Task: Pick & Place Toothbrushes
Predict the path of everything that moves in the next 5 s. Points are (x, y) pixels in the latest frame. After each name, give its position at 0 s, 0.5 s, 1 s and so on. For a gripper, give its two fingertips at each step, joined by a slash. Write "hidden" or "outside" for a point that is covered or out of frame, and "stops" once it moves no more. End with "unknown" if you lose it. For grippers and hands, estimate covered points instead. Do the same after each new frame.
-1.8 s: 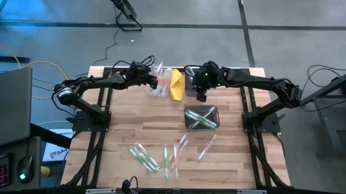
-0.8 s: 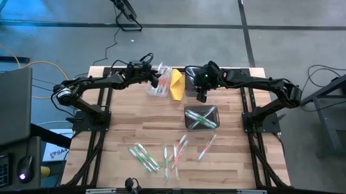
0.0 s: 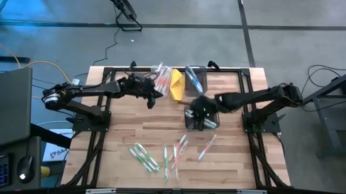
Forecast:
wrapped red toothbrush: (207, 147) (207, 147) (207, 147) hidden hidden hidden (205, 155) (197, 148) (184, 120) (180, 95) (180, 80)
robot's left gripper: (163, 95)/(163, 96) (164, 111)/(164, 111) (164, 117)/(164, 117) (163, 117)/(163, 117) (162, 116)/(162, 116) (161, 116)/(161, 116) (161, 116)/(161, 116) (163, 115)/(163, 115) (170, 103)/(170, 103) (170, 91)/(170, 92) (169, 82)/(169, 82)
robot's right gripper: (190, 118)/(191, 115) (196, 137)/(198, 134) (201, 148)/(204, 146) (200, 155)/(204, 155) (202, 153)/(205, 153) (205, 156)/(206, 156) (207, 167)/(208, 167) (200, 165)/(200, 165) (187, 130)/(188, 130) (182, 102)/(183, 102) (181, 87)/(181, 86)

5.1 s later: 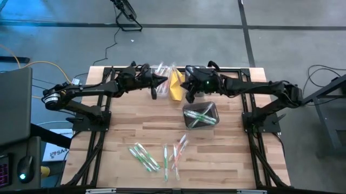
wrapped red toothbrush: (180, 77) (181, 71) (182, 68) (182, 69) (181, 70) (175, 75) (170, 78) (169, 79) (168, 79) (165, 78) (163, 77)
robot's right gripper: (181, 85)/(181, 84) (184, 76)/(185, 75) (184, 75)/(184, 75) (183, 77)/(184, 76) (183, 77)/(183, 77) (176, 81)/(176, 80) (173, 83)/(173, 83) (171, 85)/(171, 85) (171, 85)/(171, 85) (171, 86)/(172, 84) (180, 84)/(181, 78)

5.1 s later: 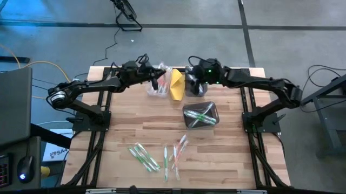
robot's left gripper: (165, 70)/(166, 71) (157, 75)/(157, 75) (155, 75)/(159, 78) (159, 73)/(162, 76) (167, 88)/(167, 89) (169, 109)/(169, 109) (167, 126)/(167, 126) (158, 143)/(158, 143) (145, 146)/(145, 146) (144, 146)/(144, 150) (145, 149)/(144, 154)
robot's right gripper: (184, 81)/(186, 74) (189, 77)/(192, 70) (189, 77)/(192, 70) (189, 78)/(193, 71) (188, 92)/(190, 85) (185, 108)/(185, 105) (185, 124)/(185, 124) (188, 135)/(188, 135) (191, 142)/(190, 141) (190, 137)/(190, 136) (190, 135)/(190, 134)

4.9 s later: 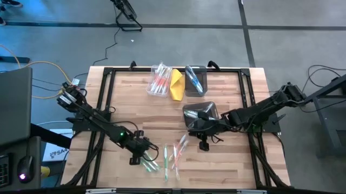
wrapped green toothbrush: (149, 156) (150, 152) (153, 141) (166, 129) (180, 121) (188, 118) (195, 114) (198, 114) stops
robot's left gripper: (145, 149)/(144, 154) (146, 148)/(145, 150) (148, 142)/(148, 143) (158, 131)/(158, 132) (176, 117)/(176, 117) (189, 114)/(189, 114) (197, 114)/(197, 114) (194, 115)/(195, 116) (195, 112)/(197, 116) (191, 108)/(193, 112) (187, 111)/(187, 112)
robot's right gripper: (190, 135)/(190, 134) (190, 135)/(190, 134) (192, 133)/(192, 132) (202, 126)/(202, 125) (203, 126)/(203, 125) (206, 129)/(206, 129) (206, 127)/(206, 127) stops

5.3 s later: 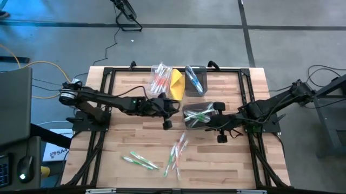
robot's left gripper: (179, 111)/(179, 111) (160, 125)/(160, 125) (145, 136)/(145, 136) (141, 134)/(141, 134) (141, 134)/(141, 134) (141, 131)/(141, 131) stops
robot's right gripper: (206, 125)/(206, 124) (202, 125)/(202, 125) (186, 133)/(186, 133) (173, 140)/(173, 140) (177, 155)/(177, 155) (183, 163)/(183, 163) (182, 164)/(182, 164) (179, 166)/(180, 166) (177, 168)/(182, 165) (179, 169)/(183, 167) (181, 169)/(182, 168)

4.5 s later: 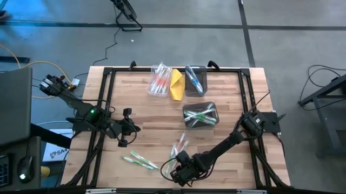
wrapped red toothbrush: (177, 162) (177, 163) (177, 161) (179, 153) (187, 139) (187, 118) (181, 100) (176, 85) (174, 75) (173, 80) (172, 85)
robot's left gripper: (141, 130)/(141, 130) (141, 130)/(141, 130) (141, 130)/(141, 130) (141, 130)/(141, 130) (141, 128)/(141, 128) (146, 115)/(146, 115) (150, 102)/(150, 102) (159, 95)/(159, 95) (164, 86)/(164, 86) (165, 84)/(165, 84) (166, 83)/(166, 83)
robot's right gripper: (179, 169)/(183, 167) (181, 169)/(182, 168) (180, 168)/(181, 168) (182, 160)/(182, 160) (191, 146)/(191, 146) (194, 123)/(194, 123) (191, 104)/(191, 104) (186, 91)/(186, 90) (180, 80)/(180, 80) (177, 89)/(177, 89) (173, 88)/(173, 88)

